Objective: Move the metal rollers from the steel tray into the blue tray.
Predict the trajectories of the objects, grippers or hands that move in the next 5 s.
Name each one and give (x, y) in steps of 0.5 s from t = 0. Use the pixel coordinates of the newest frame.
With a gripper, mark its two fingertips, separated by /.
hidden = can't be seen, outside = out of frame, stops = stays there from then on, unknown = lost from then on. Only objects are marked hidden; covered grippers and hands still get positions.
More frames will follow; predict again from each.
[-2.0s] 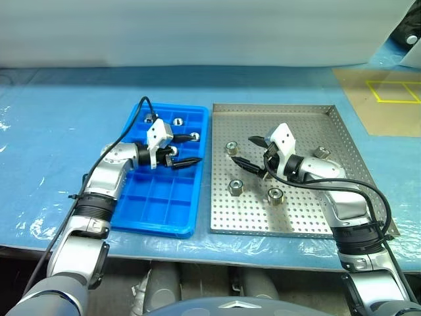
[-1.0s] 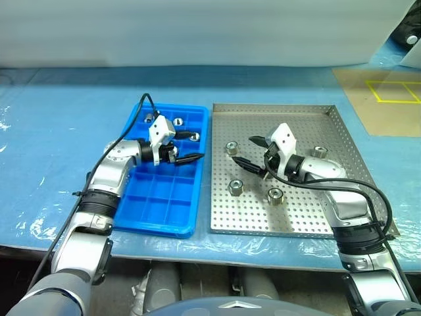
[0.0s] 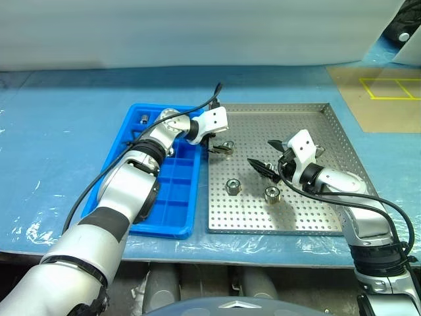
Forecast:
metal roller: (228, 147) (225, 149) (222, 150) (221, 150) (219, 142) (195, 130) (156, 139) (129, 147) (127, 156) (129, 170) (132, 173)
metal roller: (233, 187) (230, 186) (227, 186) (226, 186) (228, 187) (233, 188) (244, 189) (249, 191) (251, 191) (250, 190) (248, 189)
metal roller: (266, 170) (263, 169) (259, 168) (257, 167) (260, 168) (266, 170) (279, 175) (283, 177) hidden hidden hidden
metal roller: (272, 195) (269, 193) (266, 192) (264, 192) (267, 193) (272, 196) (284, 200) (289, 204) stops
metal roller: hidden hidden hidden hidden hidden (324, 196) hidden (354, 210) (355, 211) (354, 210) (348, 207)
metal roller: (318, 151) hidden hidden hidden hidden hidden hidden (341, 163) (344, 164) (342, 163) hidden
left gripper: (224, 131)/(233, 150) (224, 136)/(231, 152) (225, 141)/(228, 154) (226, 142)/(229, 155) (226, 134)/(228, 147) (204, 121)/(205, 137) (163, 129)/(167, 145) (133, 135)/(142, 149) (131, 144)/(140, 157) (133, 160)/(141, 172) (152, 149)/(161, 168)
right gripper: (268, 142)/(247, 159) (273, 141)/(251, 158) (278, 141)/(254, 157) (280, 138)/(256, 154) (276, 132)/(252, 148) (250, 118)/(231, 138) (215, 120)/(205, 145) (194, 131)/(190, 159) (187, 139)/(184, 167) (190, 141)/(186, 168) (207, 139)/(201, 165)

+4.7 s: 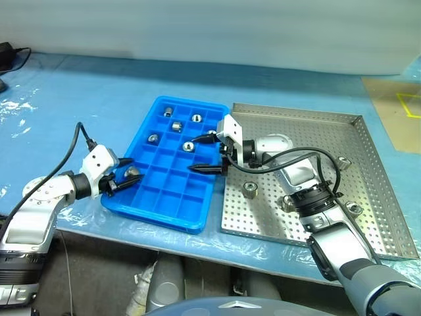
metal roller: (132, 174) (132, 173) (132, 173) hidden (114, 182) (113, 183) (111, 185) (110, 186) hidden (123, 178) hidden
metal roller: (250, 190) (247, 188) (243, 187) (234, 185) (229, 184) (228, 184) (227, 183) (225, 174) (213, 142) (160, 139) (161, 147)
metal roller: hidden hidden (278, 173) (268, 169) (262, 167) (260, 167) (259, 167) (257, 167) (260, 168) (270, 171) (275, 173)
metal roller: (289, 203) (286, 201) (283, 199) (273, 194) (268, 191) (266, 191) (265, 191) (264, 191) (267, 193) (276, 197) (280, 199)
metal roller: (353, 209) (345, 206) (337, 203) hidden hidden hidden hidden hidden hidden hidden hidden
left gripper: (135, 160)/(144, 176) (164, 142)/(173, 162) (193, 125)/(202, 149) (224, 141)/(226, 167) (241, 168)/(232, 194) (242, 175)/(232, 202) (240, 177)/(232, 197) (238, 169)/(231, 184) (224, 133)/(218, 150) (168, 126)/(169, 144) (165, 133)/(169, 150)
right gripper: (191, 141)/(187, 167) (218, 138)/(210, 163) (245, 136)/(232, 158) (265, 144)/(248, 165) (272, 148)/(252, 168) (274, 150)/(252, 168) (275, 147)/(253, 167) (274, 143)/(252, 163) (263, 134)/(243, 154) (226, 122)/(212, 145) (218, 125)/(207, 150)

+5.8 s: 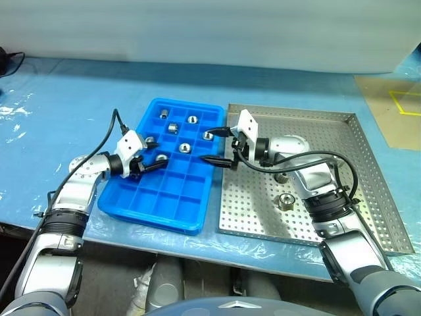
metal roller: hidden (134, 173) (129, 176) (113, 184) (109, 188) (108, 190) (108, 190) (112, 190) (125, 185) (139, 178) hidden
metal roller: (162, 160) (162, 160) (161, 160) hidden (138, 169) (137, 170) (137, 170) (137, 171) hidden hidden hidden
metal roller: (282, 176) (281, 176) (276, 173) (261, 167) (257, 166) (257, 165) (257, 166) (248, 156) (220, 148) (187, 164) (168, 176)
metal roller: (286, 202) (285, 201) (281, 199) (267, 193) (264, 191) (262, 190) (263, 190) (263, 191) (270, 195) (281, 199) (283, 201)
metal roller: (335, 161) (335, 161) hidden (309, 147) (304, 145) (301, 144) (302, 144) (301, 147) (300, 149) hidden (328, 165)
left gripper: (160, 144)/(168, 161) (172, 137)/(180, 157) (207, 129)/(214, 150) (248, 137)/(253, 159) (261, 147)/(268, 168) (259, 156)/(267, 174) (259, 158)/(264, 173) (250, 149)/(254, 164) (222, 140)/(225, 157) (190, 155)/(193, 173) (171, 168)/(176, 185)
right gripper: (206, 131)/(199, 157) (215, 130)/(206, 155) (249, 124)/(233, 147) (285, 141)/(262, 160) (298, 145)/(273, 163) (303, 147)/(276, 165) (301, 145)/(274, 162) (293, 141)/(267, 158) (262, 138)/(243, 159) (223, 143)/(212, 168) (205, 147)/(200, 174)

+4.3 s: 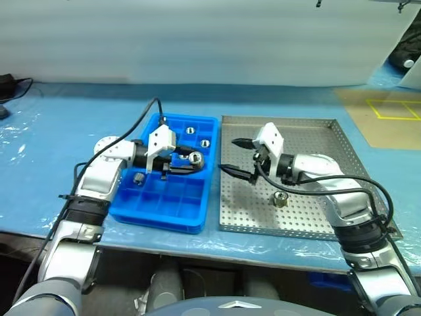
metal roller: (139, 178) hidden hidden (149, 172) (149, 172) (145, 173) hidden hidden hidden (92, 209) (88, 213)
metal roller: hidden hidden hidden (175, 162) (175, 161) (171, 162) (170, 161) hidden hidden (120, 185) (117, 188)
metal roller: (196, 159) (174, 170) (160, 185) (149, 194) (149, 186) (153, 199) (151, 201) hidden hidden (108, 235) (106, 239)
metal roller: (280, 199) (282, 200) (285, 203) (288, 205) (287, 205) (286, 204) (287, 203) (273, 198) (260, 193) (247, 189) (243, 187)
metal roller: hidden hidden hidden (349, 212) (350, 211) (349, 209) hidden (328, 199) (312, 188) (296, 177) (293, 175)
metal roller: hidden (326, 163) (331, 168) (334, 171) (334, 171) (334, 168) (336, 166) hidden hidden (277, 140) (273, 139)
left gripper: (199, 151)/(201, 169) (177, 161)/(181, 179) (161, 177)/(168, 193) (149, 187)/(158, 202) (149, 180)/(157, 194) (153, 175)/(165, 198) (169, 139)/(185, 163) (234, 140)/(241, 167) (248, 162)/(254, 188) (262, 182)/(266, 208) (261, 183)/(263, 198)
right gripper: (231, 142)/(218, 165) (210, 145)/(204, 172) (198, 150)/(194, 178) (190, 154)/(188, 182) (193, 154)/(191, 181) (196, 153)/(193, 180) (208, 144)/(202, 171) (265, 144)/(249, 165) (287, 155)/(265, 173) (307, 165)/(281, 181) (305, 164)/(279, 180)

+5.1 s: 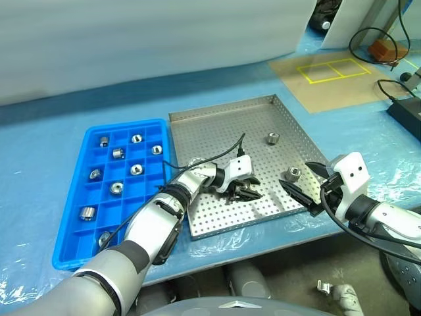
metal roller: (87, 213) (89, 212) (114, 192) (130, 180) hidden hidden (127, 181) (113, 190) (102, 196) (99, 199) hidden
metal roller: (116, 188) (118, 187) hidden hidden (159, 163) (160, 163) (155, 165) (141, 171) (131, 176) (127, 178) hidden
metal roller: (105, 240) hidden hidden (140, 207) (139, 207) (141, 205) (138, 206) (125, 215) hidden hidden hidden
metal roller: (243, 186) (230, 153) (193, 154) (159, 162) (155, 184) (171, 186) (172, 186) hidden hidden hidden hidden
metal roller: (293, 174) (297, 175) hidden hidden hidden hidden (334, 200) (322, 187) (311, 180) (307, 178) (312, 181)
metal roller: (272, 138) (277, 138) (310, 149) (331, 157) (329, 156) (332, 157) hidden (302, 144) (293, 141) (289, 139) (295, 142)
left gripper: (261, 183)/(263, 196) (251, 147)/(253, 162) (213, 146)/(215, 161) (179, 151)/(182, 166) (175, 174)/(177, 189) (183, 165)/(188, 187) (215, 135)/(222, 156) (263, 141)/(269, 163) (256, 152)/(259, 177) (245, 169)/(244, 197) (238, 166)/(238, 194)
right gripper: (305, 163)/(278, 180) (289, 159)/(266, 176) (248, 150)/(234, 172) (223, 146)/(214, 171) (224, 147)/(215, 172) (231, 146)/(221, 170) (257, 140)/(242, 162) (304, 149)/(279, 167) (319, 165)/(292, 179) (325, 181)/(298, 192) (319, 178)/(296, 187)

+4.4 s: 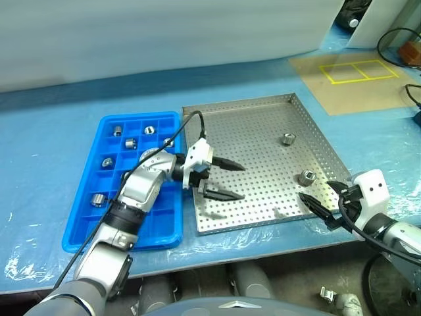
metal roller: (99, 199) hidden hidden hidden hidden (123, 182) (131, 178) (136, 175) (137, 174) hidden hidden
metal roller: (127, 178) hidden hidden hidden (142, 170) (148, 167) (159, 163) (164, 160) (165, 160) (154, 163) (147, 165)
metal roller: hidden hidden hidden (127, 213) (127, 213) (132, 210) (141, 203) (146, 200) (146, 199) (136, 204) (130, 207)
metal roller: hidden hidden hidden (159, 193) (158, 192) (163, 190) (172, 187) (177, 185) (177, 184) (168, 187) (162, 188)
metal roller: (307, 178) (311, 180) (315, 183) (318, 184) (307, 164) (258, 152) (212, 151) (200, 156) (200, 166) (191, 172) (185, 172)
metal roller: (288, 139) (294, 141) (300, 144) (307, 146) (307, 146) (314, 149) (329, 157) (336, 160) (338, 160) (324, 154) (314, 149)
left gripper: (246, 169)/(245, 197) (239, 166)/(239, 194) (233, 163)/(233, 191) (227, 161)/(228, 188) (216, 153)/(218, 179) (191, 142)/(194, 169) (159, 139)/(168, 164) (152, 137)/(164, 162) (173, 133)/(183, 158) (199, 132)/(206, 157) (208, 135)/(213, 160)
right gripper: (326, 182)/(299, 193) (320, 179)/(297, 188) (315, 176)/(295, 183) (310, 174)/(297, 179) (295, 155)/(283, 160) (240, 141)/(233, 151) (191, 142)/(187, 153) (189, 138)/(185, 151) (217, 122)/(209, 137) (286, 118)/(273, 125) (321, 127)/(304, 130)

